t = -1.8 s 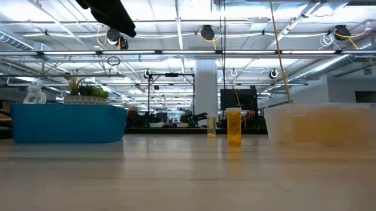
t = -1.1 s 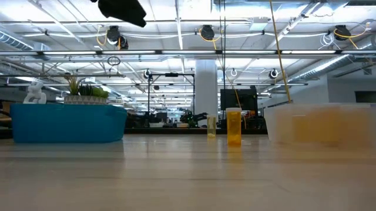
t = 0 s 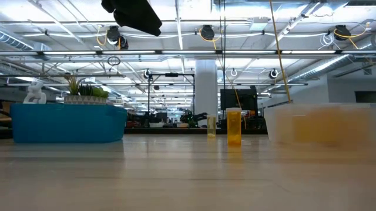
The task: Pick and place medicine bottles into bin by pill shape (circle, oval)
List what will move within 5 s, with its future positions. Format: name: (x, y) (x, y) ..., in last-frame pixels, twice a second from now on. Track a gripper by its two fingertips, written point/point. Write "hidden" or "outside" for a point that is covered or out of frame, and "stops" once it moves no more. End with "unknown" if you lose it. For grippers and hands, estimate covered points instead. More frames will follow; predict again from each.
pink pill bottle: hidden hidden (316, 95) (253, 66) (248, 57) (247, 56) (246, 55) (246, 55) (244, 50) (189, 20) (138, 28)
robot's left gripper: (161, 34)/(162, 27) (174, 14)/(176, 2) outside (209, 16)/outside (241, 40)/(251, 23) (241, 45)/(250, 33) (248, 48)/(255, 39) (249, 47)/(255, 39) (249, 45)/(253, 39) (201, 10)/(202, 2) (140, 19)/(141, 16)
robot's right gripper: outside outside (318, 127)/(304, 132) (243, 83)/(240, 89) (237, 74)/(234, 79) (236, 74)/(233, 78) (234, 71)/(231, 76) (234, 71)/(231, 76) (235, 70)/(231, 76) (251, 36)/(238, 57) (279, 11)/(254, 38)

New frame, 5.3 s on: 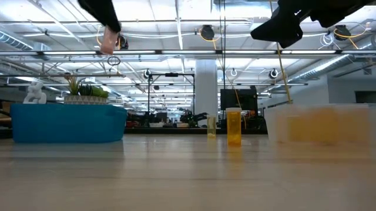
pink pill bottle: (110, 39) (112, 73) (115, 101) hidden hidden hidden hidden hidden hidden hidden hidden
robot's left gripper: (120, 35)/(121, 34) (107, 71)/(109, 71) (120, 98)/(123, 98) (117, 108)/(120, 108) (119, 112)/(121, 113) (118, 113)/(120, 114) (118, 112)/(121, 114) (120, 103)/(123, 105) (128, 71)/(130, 67) (132, 57)/(134, 54) (133, 59)/(135, 56)
robot's right gripper: (278, 7)/(253, 35) (274, 5)/(250, 33) (275, 7)/(251, 34) (275, 8)/(251, 34) (274, 5)/(250, 32) (274, 5)/(250, 32) (275, 5)/(250, 32) (277, 12)/(252, 37) (251, 44)/(243, 61) (224, 82)/(223, 87) (219, 100)/(216, 104)

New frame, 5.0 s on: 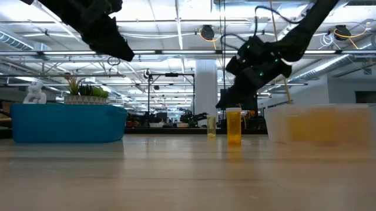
pale yellow pill bottle: (211, 126) (211, 126) (211, 126) (211, 126) (210, 126) (208, 125) (201, 93) (196, 81) (196, 71) (196, 64) (196, 63)
robot's left gripper: (133, 59)/(135, 56) (132, 58)/(132, 54) (134, 54)/(135, 49) (133, 51)/(133, 46) (133, 50)/(133, 45) (136, 47)/(136, 41) (147, 41)/(147, 31) (182, 46)/(185, 39) (191, 59)/(194, 54) (199, 52)/(202, 47) (202, 52)/(205, 49)
robot's right gripper: (219, 100)/(216, 104) (221, 124)/(220, 126) (214, 130)/(217, 130) (213, 131)/(218, 130) (209, 137)/(212, 137) (206, 134)/(208, 134) (197, 105)/(198, 106) (193, 93)/(193, 94) (192, 82)/(192, 83) (192, 76)/(191, 77) (191, 74)/(191, 76)

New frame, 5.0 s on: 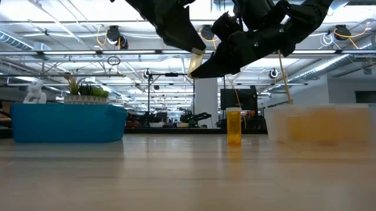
pale yellow pill bottle: (196, 63) (196, 63) (187, 40) (190, 21) (181, 17) (178, 15) (178, 12) (174, 55) (167, 127) (159, 133) (157, 134)
robot's left gripper: (202, 52)/(205, 49) (201, 53)/(203, 51) (193, 30)/(193, 26) (192, 9)/(194, 4) (176, 3)/outside (176, 2)/outside outside outside (155, 7)/outside (152, 25)/(153, 16) (144, 48)/(147, 46)
robot's right gripper: (191, 74)/(191, 76) (191, 75)/(191, 76) (190, 68)/(188, 73) (181, 27)/(180, 38) (179, 21)/(180, 29) (179, 21)/(180, 25) (179, 17)/(179, 25) (179, 19)/(179, 23) (179, 26)/(180, 30) (188, 72)/(188, 72) (167, 92)/(164, 93)

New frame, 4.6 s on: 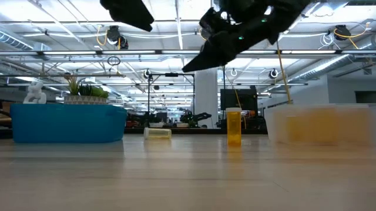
pale yellow pill bottle: (157, 134) (157, 134) (157, 134) (165, 123) (182, 98) (200, 72) (214, 56) (214, 51) stops
robot's left gripper: (152, 29)/(154, 22) (142, 54)/(145, 52) (145, 57)/(148, 56) (149, 53)/(152, 52) (150, 50)/(152, 48) (162, 24)/(163, 16) (163, 5)/outside (189, 6)/outside (192, 24)/(195, 13) (195, 37)/(199, 27) (206, 45)/(212, 40)
robot's right gripper: (184, 70)/(184, 70) (163, 103)/(160, 103) (163, 134)/(161, 131) (165, 136)/(164, 134) (175, 123)/(175, 123) (205, 78)/(205, 82) (220, 58)/(219, 62) (220, 54)/(219, 58) stops

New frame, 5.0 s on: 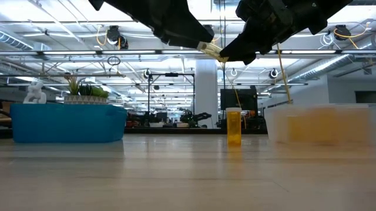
pale yellow pill bottle: (213, 51) (213, 51) (214, 51) (211, 49) (175, 37) (120, 36) (83, 63) (60, 86) hidden hidden hidden
robot's left gripper: (206, 45)/(212, 40) (207, 46)/(210, 43) (207, 45)/(210, 43) (206, 46)/(209, 44) (178, 27)/(178, 22) (111, 30)/(108, 22) (69, 58)/(66, 56) (62, 85)/(60, 85) (69, 103)/(66, 103) (69, 110)/(66, 111) (68, 113)/(65, 115)
robot's right gripper: (220, 54)/(218, 58) (220, 54)/(218, 58) (220, 54)/(218, 58) (221, 52)/(218, 57) (230, 33)/(222, 50) (237, 35)/(227, 51) stops

